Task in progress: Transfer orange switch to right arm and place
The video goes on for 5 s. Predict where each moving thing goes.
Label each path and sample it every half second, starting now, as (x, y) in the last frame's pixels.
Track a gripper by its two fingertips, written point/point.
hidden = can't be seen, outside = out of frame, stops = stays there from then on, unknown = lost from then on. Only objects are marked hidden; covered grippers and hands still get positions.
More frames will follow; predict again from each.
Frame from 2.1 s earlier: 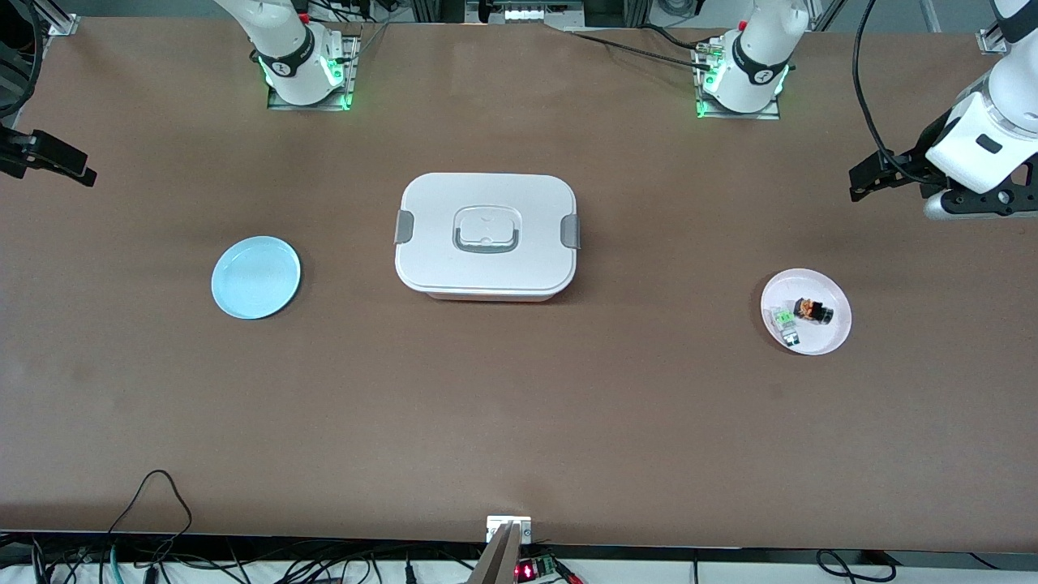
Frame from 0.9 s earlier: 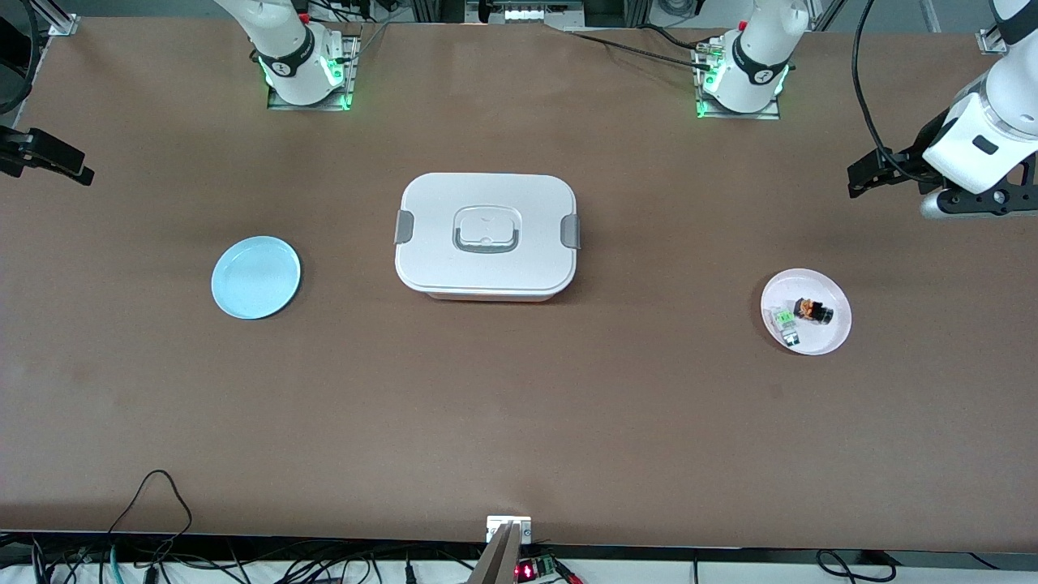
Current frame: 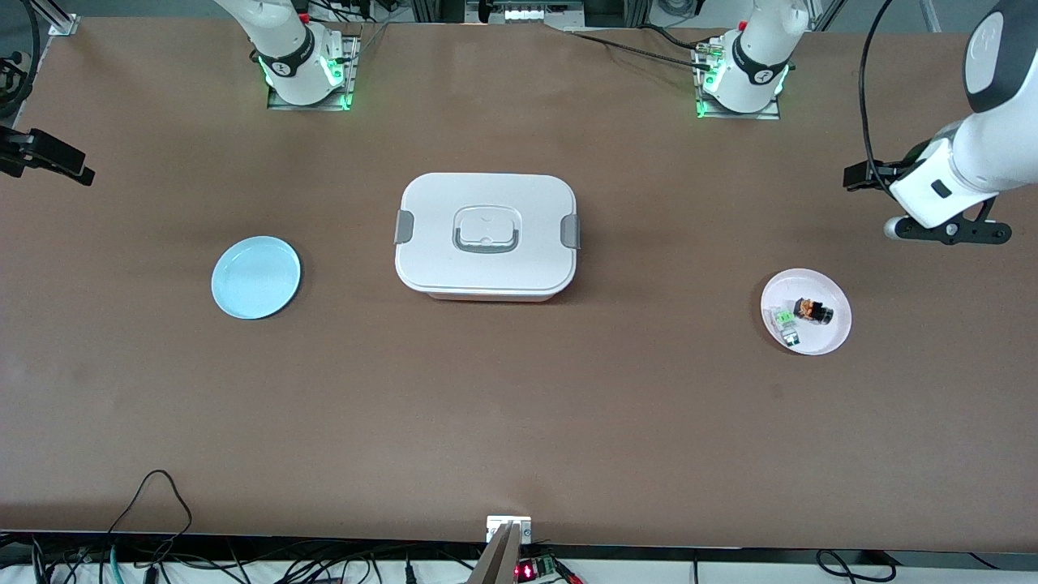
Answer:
orange and black switch: (813, 310) (813, 310) (813, 310) (813, 310) (813, 310) (813, 310) (813, 310) (813, 310) (806, 304) (796, 293) (718, 288)
robot's left gripper: (851, 185)/(913, 188) (859, 222)/(915, 236) (827, 272)/(876, 286) (805, 297)/(850, 310) (794, 301)/(836, 313) (792, 302)/(833, 314) (788, 302)/(829, 313) (791, 304)/(822, 314) (808, 305)/(839, 318) (791, 282)/(816, 307) (712, 270)/(724, 303)
robot's right gripper: (24, 171)/(88, 179) (24, 171)/(88, 179) (25, 172)/(89, 180) (27, 174)/(91, 182) (29, 176)/(92, 184) (34, 180)/(96, 188) (42, 185)/(104, 193) (47, 189)/(108, 197) (57, 193)/(115, 200) (101, 201)/(149, 203) (184, 225)/(209, 221)

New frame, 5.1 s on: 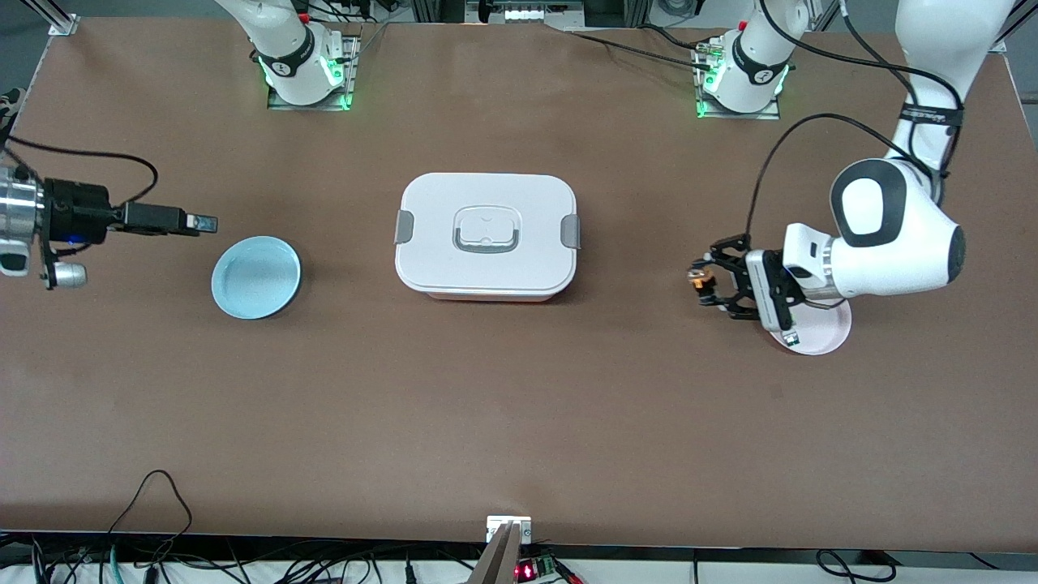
orange and black switch: (704, 287) (642, 267) (590, 253) (538, 239) (501, 229) (502, 231) stops
robot's left gripper: (697, 266)/(707, 300) (633, 246)/(635, 286) (544, 207)/(543, 253) (504, 213)/(508, 258) (491, 208)/(495, 252) (492, 209)/(495, 254) (493, 211)/(497, 255) (493, 211)/(497, 256) (494, 213)/(498, 257) (494, 213)/(498, 258) (499, 206)/(505, 266)
robot's right gripper: (198, 228)/(215, 225) (247, 252)/(249, 250) (325, 262)/(326, 258) (375, 258)/(377, 254) (444, 251)/(453, 246) (464, 229)/(476, 222) (469, 221)/(481, 214) (486, 218)/(500, 210) (499, 216)/(510, 211) stops

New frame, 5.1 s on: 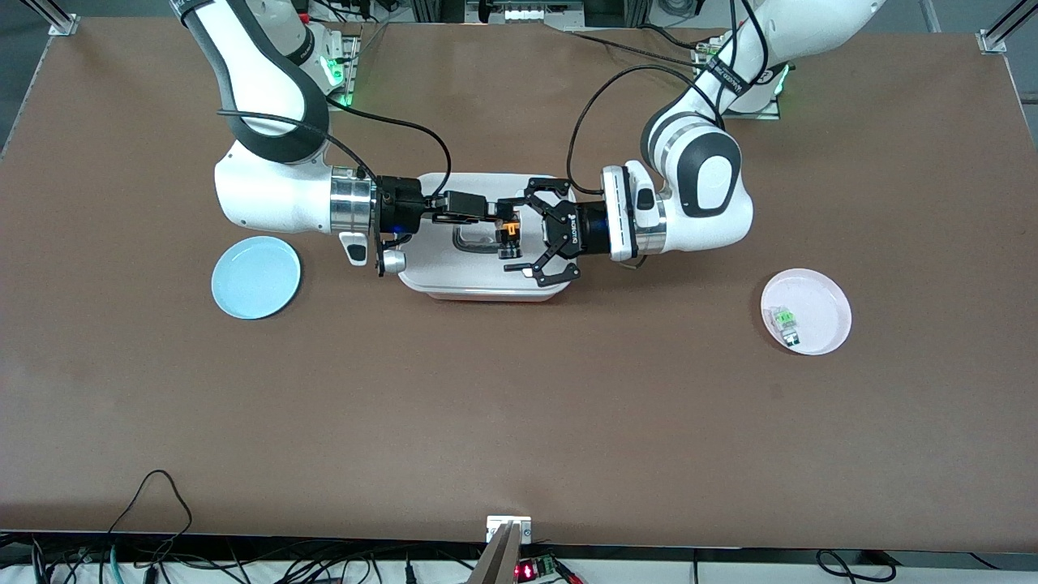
orange and black switch: (509, 235) (509, 235) (497, 236) (456, 243) (368, 259) (276, 273) (233, 281) (233, 280) (243, 277) (254, 277) (259, 278)
robot's left gripper: (499, 206)/(505, 266) (503, 208)/(509, 268) (555, 217)/(557, 278) (629, 217)/(621, 275) (687, 214)/(676, 268) (743, 199)/(743, 250) (796, 174)/(823, 219) (826, 192)/(881, 221) (845, 211)/(908, 221) stops
robot's right gripper: (504, 215)/(511, 211) (504, 215)/(511, 211) (497, 214)/(506, 208) (466, 222)/(477, 215) (371, 243)/(386, 236) (257, 262)/(276, 257) (209, 271)/(229, 262) (212, 276)/(225, 260) (223, 275)/(232, 258) (234, 280)/(241, 263) (240, 285)/(245, 268)

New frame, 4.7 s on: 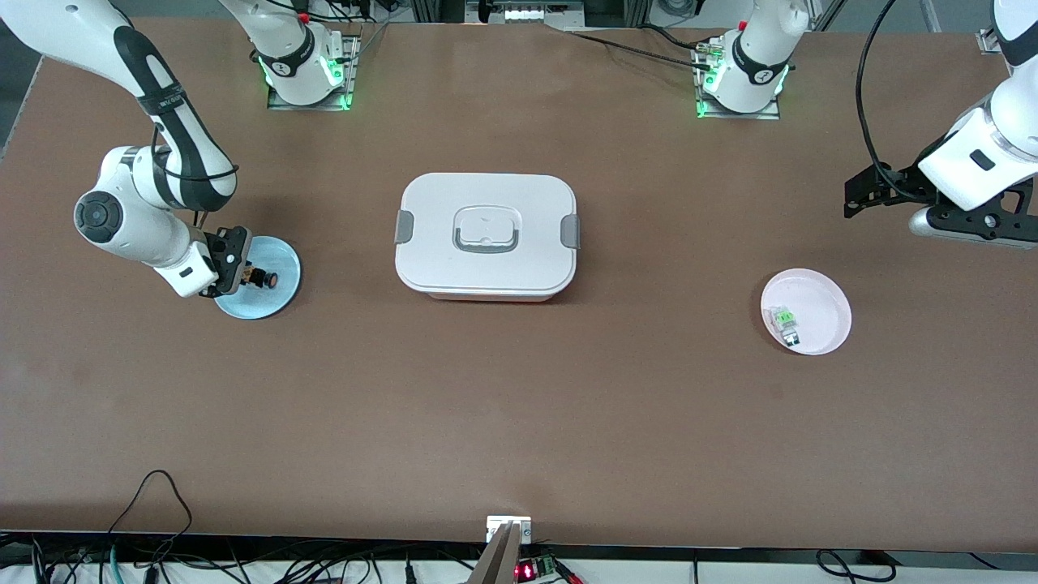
robot's right gripper: (240, 283)/(245, 267) (237, 287)/(243, 265) (213, 298)/(231, 258) (181, 313)/(217, 274) (183, 280)/(237, 260) (88, 243)/(153, 238) (19, 209)/(85, 217) outside/(69, 195) (4, 175)/(73, 184) (9, 176)/(77, 185) (9, 167)/(77, 176)

